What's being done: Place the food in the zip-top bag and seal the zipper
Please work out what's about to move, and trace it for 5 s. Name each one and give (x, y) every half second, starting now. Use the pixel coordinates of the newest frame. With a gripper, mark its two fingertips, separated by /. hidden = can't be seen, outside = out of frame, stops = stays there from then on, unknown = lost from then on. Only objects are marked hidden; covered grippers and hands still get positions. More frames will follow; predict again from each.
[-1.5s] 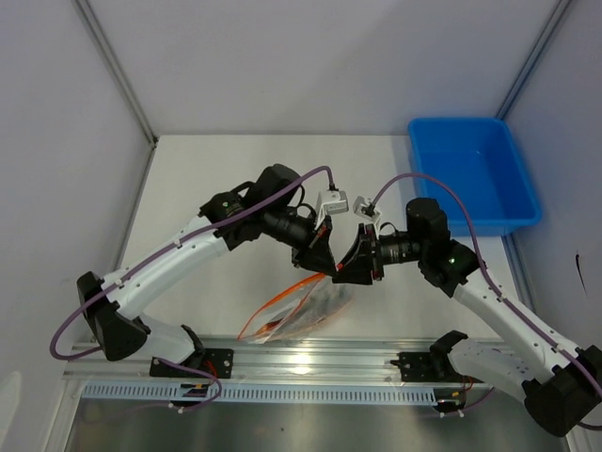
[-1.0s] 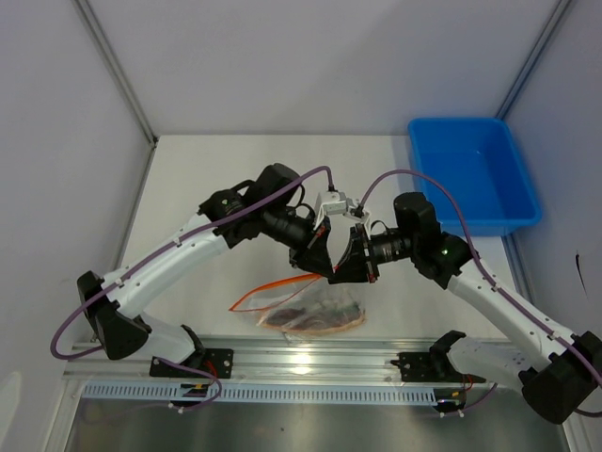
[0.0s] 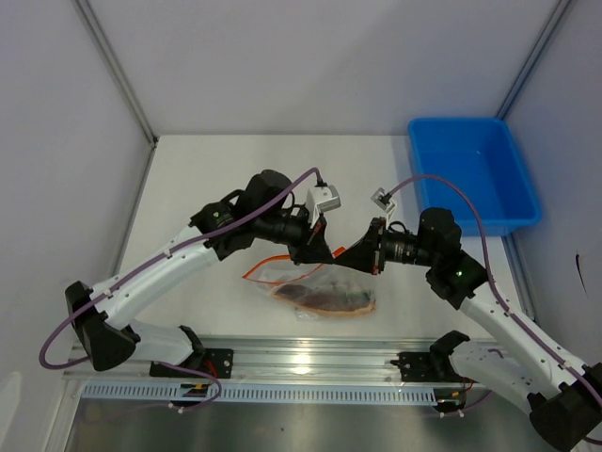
clear zip-top bag with orange zipper: (316, 285) (333, 288) (302, 288) (312, 298) (310, 290) (312, 282) (320, 272) (317, 262) (320, 239) (324, 225) (325, 222)
red meat slab with orange rind: (325, 299) (341, 302) (301, 301) (321, 309) (315, 303) (310, 296) (316, 285) (313, 276) (319, 261) (323, 239) (325, 232)
grey toy fish: (325, 298) (340, 299) (305, 302) (321, 308) (317, 303) (311, 300) (314, 290) (311, 282) (313, 273) (317, 252) (319, 246)
robot's left gripper: (332, 259)/(332, 259) (322, 265)/(322, 265) (318, 268)/(318, 268) (316, 276)/(316, 276) (314, 272)/(314, 272) (304, 257)/(304, 257) (278, 248)/(278, 248) (257, 248)/(259, 249) (240, 222)/(275, 227) (224, 237)/(256, 244) (235, 246)/(264, 255)
robot's right gripper: (334, 259)/(334, 259) (346, 253)/(346, 253) (340, 279)/(341, 262) (317, 276)/(318, 269) (317, 272)/(317, 272) (336, 254)/(336, 254) (361, 242)/(361, 242) (357, 245)/(357, 245) (349, 197)/(349, 197) (348, 193)/(354, 194) (349, 171)/(375, 171)

